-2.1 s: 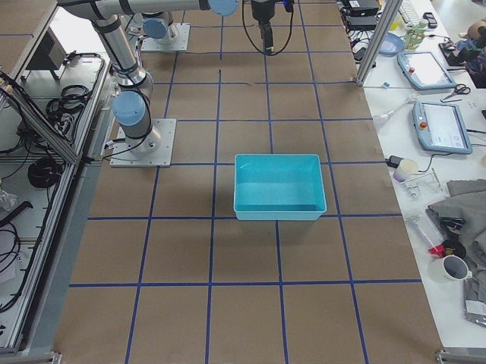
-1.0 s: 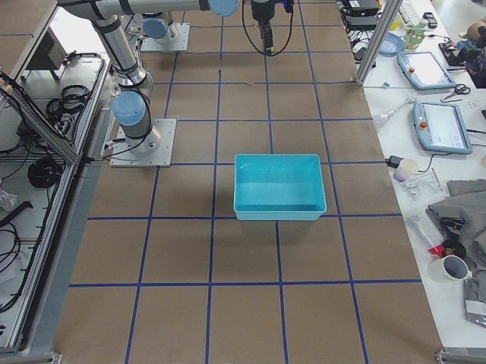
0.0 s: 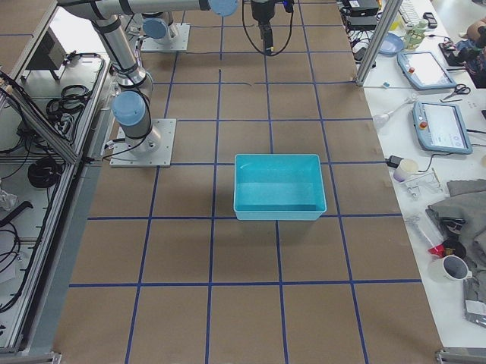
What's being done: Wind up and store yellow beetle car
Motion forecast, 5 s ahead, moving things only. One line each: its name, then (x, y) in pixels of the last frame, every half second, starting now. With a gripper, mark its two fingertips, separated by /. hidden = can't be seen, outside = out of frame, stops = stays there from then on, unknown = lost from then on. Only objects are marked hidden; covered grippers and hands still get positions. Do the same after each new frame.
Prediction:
robot's left gripper: outside outside outside outside outside outside outside (273, 7)/(266, 15) (275, 21)/(263, 26) (277, 29)/(263, 31) (275, 36)/(260, 36)

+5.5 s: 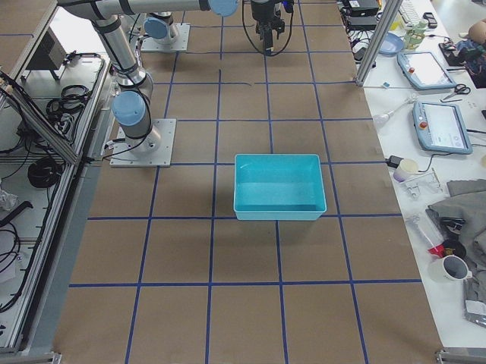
yellow beetle toy car: hidden hidden hidden hidden hidden hidden hidden hidden hidden (267, 58) (269, 77)
robot's left gripper: (276, 39)/(260, 40) (274, 42)/(259, 42) (273, 43)/(260, 43) (270, 43)/(263, 44) (269, 39)/(262, 39) (269, 34)/(262, 34) (267, 28)/(260, 28) (268, 21)/(259, 21) (271, 19)/(257, 19) stops

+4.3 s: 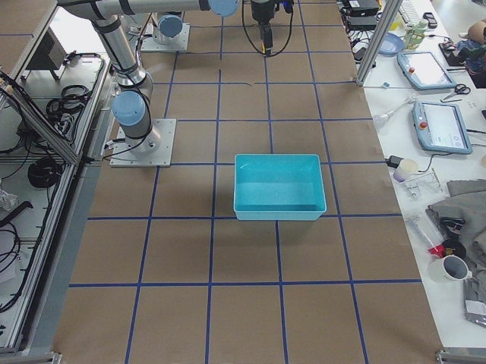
yellow beetle toy car: (267, 47) (269, 73) (269, 80) (270, 85) stops
robot's left gripper: (271, 19)/(257, 19) (272, 19)/(257, 19) (274, 17)/(260, 18) (278, 6)/(262, 7) outside outside outside stops
robot's right gripper: (264, 40)/(268, 55) (264, 40)/(268, 55) (264, 40)/(268, 55) (264, 41)/(268, 55) (266, 48)/(271, 63) (270, 55)/(278, 69) (267, 62)/(280, 72) (263, 74)/(280, 78) (260, 82)/(278, 82) (263, 84)/(273, 85) (265, 83)/(273, 83)

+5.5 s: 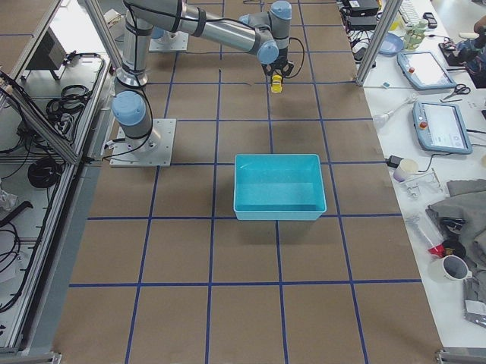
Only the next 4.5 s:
yellow beetle toy car: (276, 83) (283, 101) (278, 133) (273, 168) (268, 190) (265, 192) stops
robot's right gripper: (271, 82)/(280, 83) (278, 99)/(288, 100) (275, 136)/(286, 137) (267, 170)/(278, 171) (261, 188)/(272, 188) (261, 186)/(277, 187) (265, 157)/(289, 160) (263, 100)/(284, 109) (258, 50)/(270, 63) (257, 37)/(261, 51)

